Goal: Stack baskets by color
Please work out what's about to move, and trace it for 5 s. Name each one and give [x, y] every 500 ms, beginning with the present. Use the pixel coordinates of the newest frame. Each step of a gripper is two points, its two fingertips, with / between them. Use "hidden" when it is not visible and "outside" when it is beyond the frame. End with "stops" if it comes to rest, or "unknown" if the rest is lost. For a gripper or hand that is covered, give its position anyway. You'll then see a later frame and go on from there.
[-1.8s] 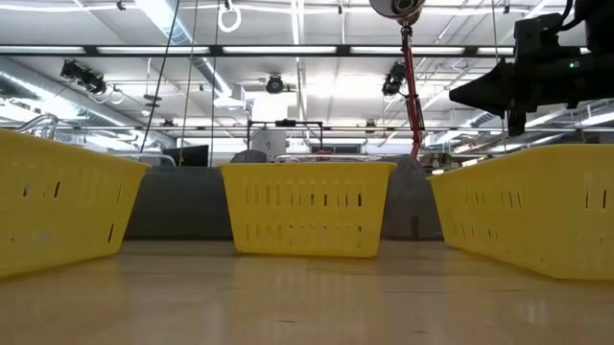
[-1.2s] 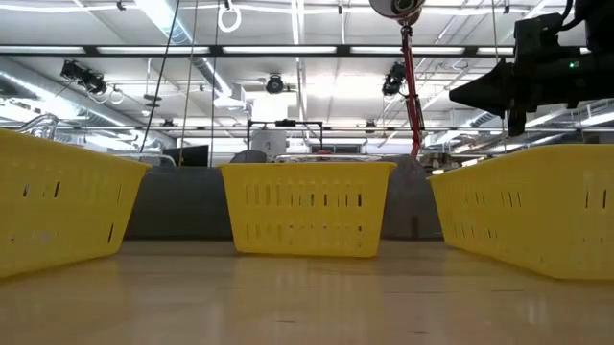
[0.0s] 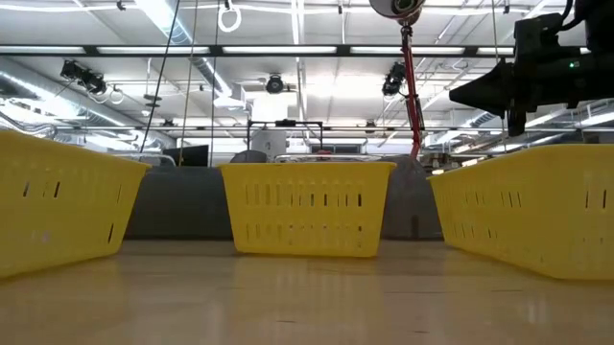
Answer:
clear plastic bin: [17, 169] [21, 100] [47, 66] [93, 44] [135, 25] [142, 50] [140, 87] [138, 124] [130, 143] [119, 166] [116, 174]
left gripper: outside outside [2, 31]/[11, 29] outside outside outside outside [97, 118]/[104, 118] [92, 119]/[101, 119] [85, 120]/[106, 118] [78, 114]/[112, 114]

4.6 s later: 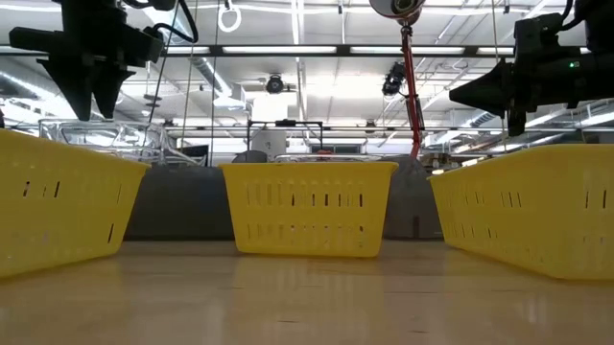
gray translucent bin: [178, 199] [178, 199] [178, 199] [178, 199] [181, 199] [185, 194] [189, 132] [208, 93] [222, 113] [225, 152] [223, 171]
left gripper: [83, 120]/[107, 118] [77, 112]/[114, 113] [70, 104]/[120, 108] [53, 148]/[106, 153] [64, 171]/[92, 173] [74, 166]/[86, 168] [94, 97]/[101, 97] [173, 66]/[180, 66] [220, 102]/[225, 102] [226, 147]/[231, 147] [224, 165]/[229, 164]

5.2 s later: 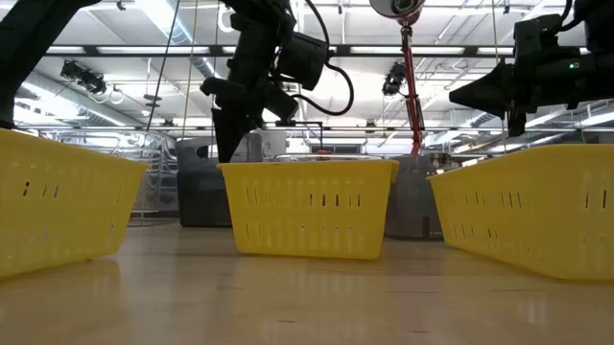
gray translucent bin: [222, 172] [224, 188] stops
yellow slotted basket: [58, 203] [58, 203] [58, 203] [58, 203] [58, 203] [58, 203] [56, 203] [48, 203] [48, 203] [47, 202] [71, 127]
left gripper: [223, 166]/[228, 165] [223, 163]/[233, 161] [257, 111]/[263, 110] outside outside outside outside outside outside outside outside

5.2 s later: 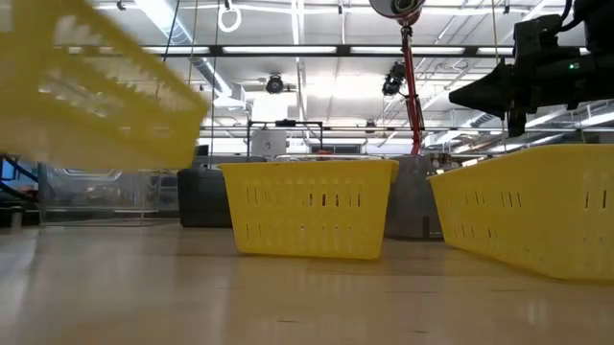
yellow slotted basket: [82, 92] [264, 52] [298, 109] [299, 121] [299, 129] [298, 143] [295, 168] [294, 192] [294, 198] stops
yellow slotted basket: [308, 208] [308, 208] [308, 208] [305, 208] [302, 209] [301, 208] [293, 208] stops
left gripper: outside [262, 38]/[270, 34] [296, 105]/[302, 100] [297, 104]/[303, 99] [295, 99]/[302, 95] [292, 110]/[299, 106] [295, 121]/[312, 112] [414, 72]/[426, 61] [478, 85]/[489, 75] [522, 121]/[533, 112] [546, 143]/[561, 135]

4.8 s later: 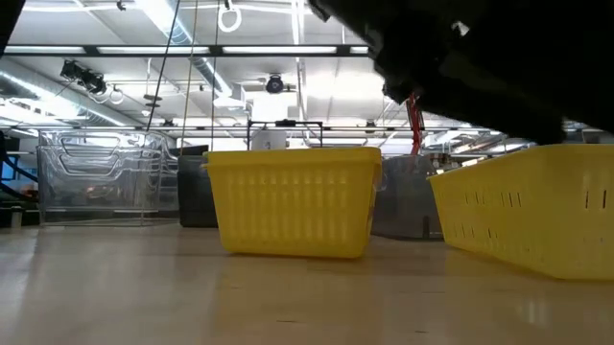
yellow slotted basket: [535, 211] [529, 211] [518, 190] [501, 139] [484, 88] [413, 79] [315, 120] [300, 140] [294, 148] [294, 148] [303, 135]
left gripper: [551, 145]/[562, 137] [537, 139]/[559, 132] [516, 120]/[541, 114] [483, 84]/[501, 78] [450, 47]/[461, 42] [372, 51]/[381, 47] [278, 95]/[288, 91] [251, 94]/[272, 92] [232, 94]/[269, 94] [252, 132]/[278, 126] [266, 114]/[277, 110]

